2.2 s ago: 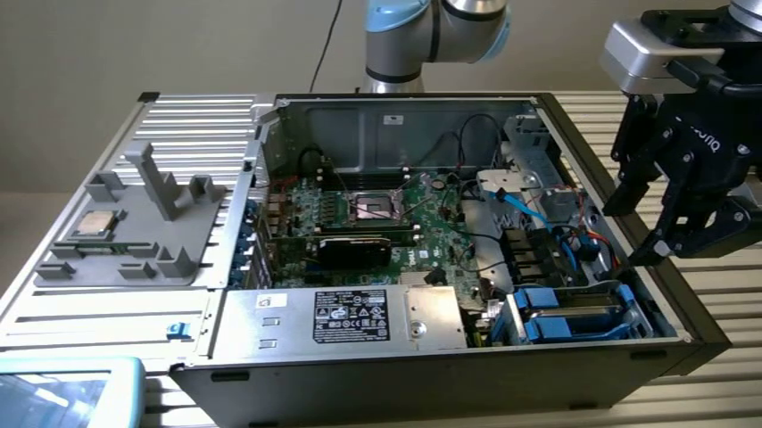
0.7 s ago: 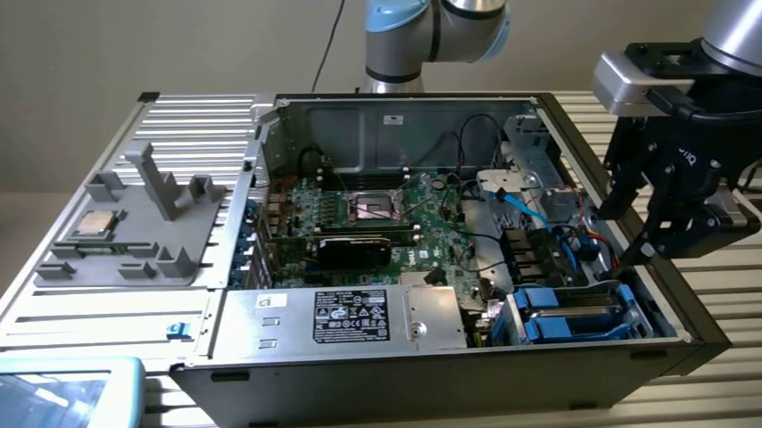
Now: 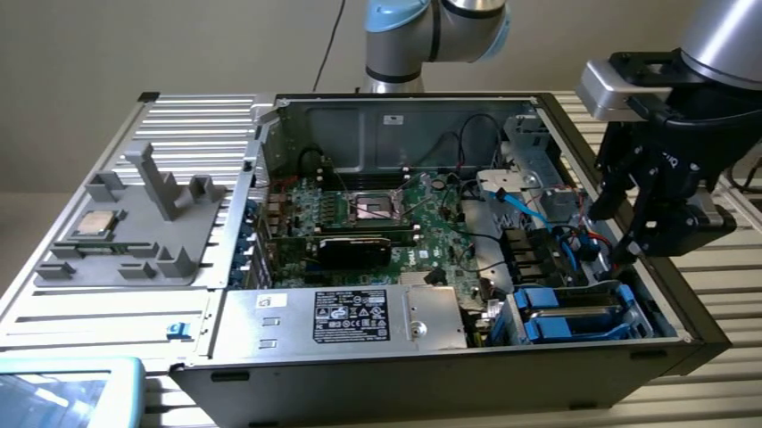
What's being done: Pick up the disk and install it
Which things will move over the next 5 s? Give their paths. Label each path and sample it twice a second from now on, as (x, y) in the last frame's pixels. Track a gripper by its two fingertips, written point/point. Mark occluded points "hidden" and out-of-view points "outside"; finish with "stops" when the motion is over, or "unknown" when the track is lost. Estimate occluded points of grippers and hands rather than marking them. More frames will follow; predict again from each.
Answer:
gripper: (602, 216)/(623, 255) (597, 219)/(617, 257) (590, 219)/(609, 257) (586, 220)/(603, 257) (585, 221)/(601, 258) (585, 220)/(601, 258) (586, 221)/(602, 258) (588, 218)/(604, 255) (586, 218)/(602, 255) (582, 218)/(596, 255) (582, 219)/(595, 256)

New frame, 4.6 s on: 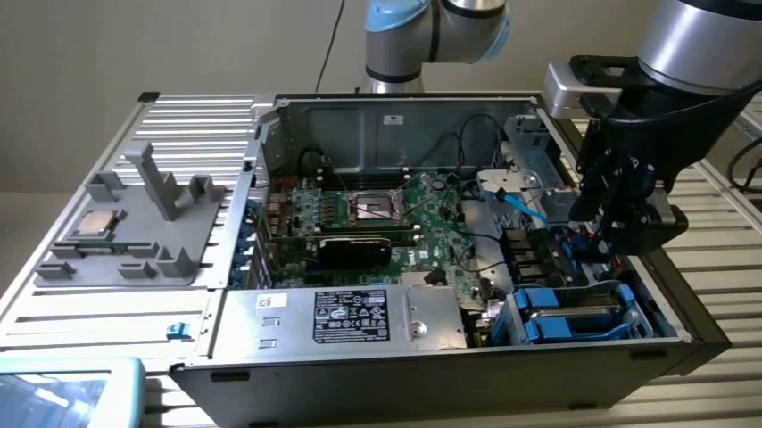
gripper: (581, 218)/(596, 255) (582, 219)/(594, 256) (580, 220)/(591, 257) (578, 221)/(586, 257) (578, 223)/(586, 256) (579, 230)/(584, 250) stops

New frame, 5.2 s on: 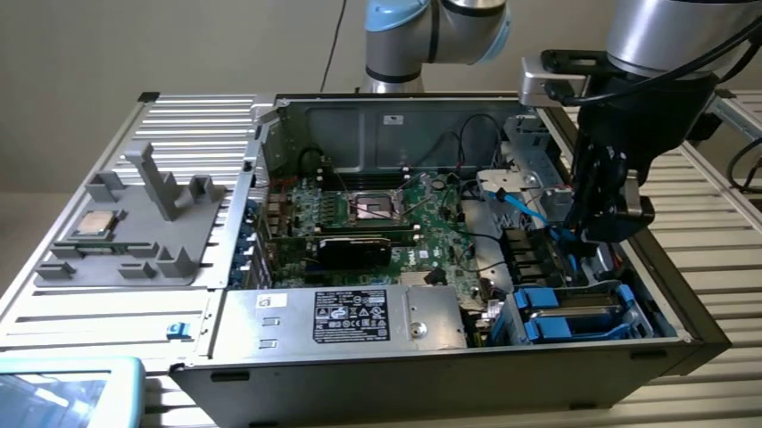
gripper: (577, 230)/(582, 249) (574, 235)/(580, 254) (573, 242)/(578, 260) (570, 246)/(575, 265) (570, 246)/(575, 265) (570, 246)/(575, 265) (570, 242)/(577, 266) (577, 229)/(587, 257) (587, 218)/(598, 247) (597, 203)/(610, 232) (603, 194)/(617, 222)

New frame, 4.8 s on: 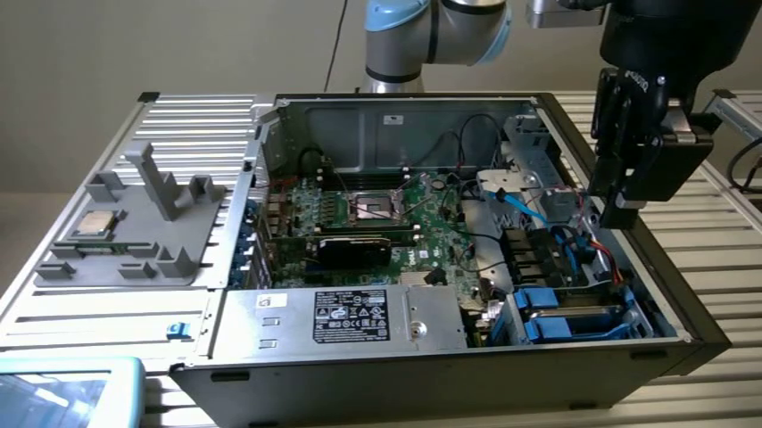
gripper: (603, 195)/(616, 223) (603, 194)/(617, 222) (603, 194)/(617, 222) (603, 194)/(617, 222) (607, 199)/(621, 228) (613, 210)/(628, 242) (614, 213)/(630, 247) (611, 212)/(627, 245) (613, 217)/(630, 252) (617, 229)/(634, 266) (621, 239)/(637, 276)

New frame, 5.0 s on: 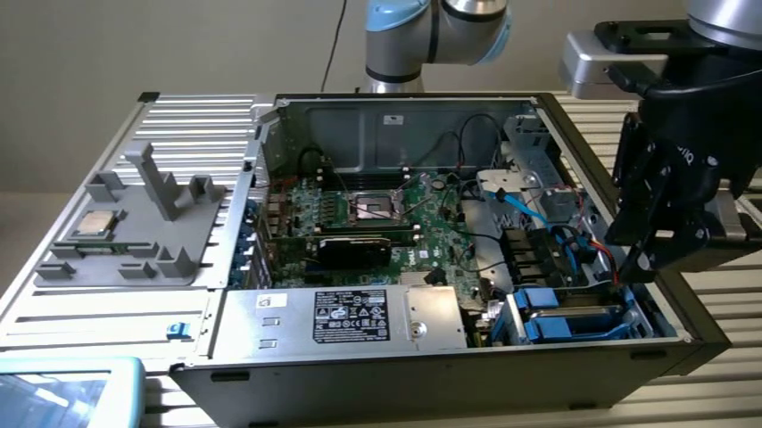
gripper: (621, 239)/(637, 276) (626, 255)/(636, 279) (621, 255)/(631, 280) (615, 258)/(627, 282) (611, 260)/(625, 285) (605, 265)/(621, 288) (599, 268)/(617, 291) (602, 269)/(621, 292) (600, 270)/(620, 293) (597, 273)/(618, 295) (599, 278)/(620, 300)

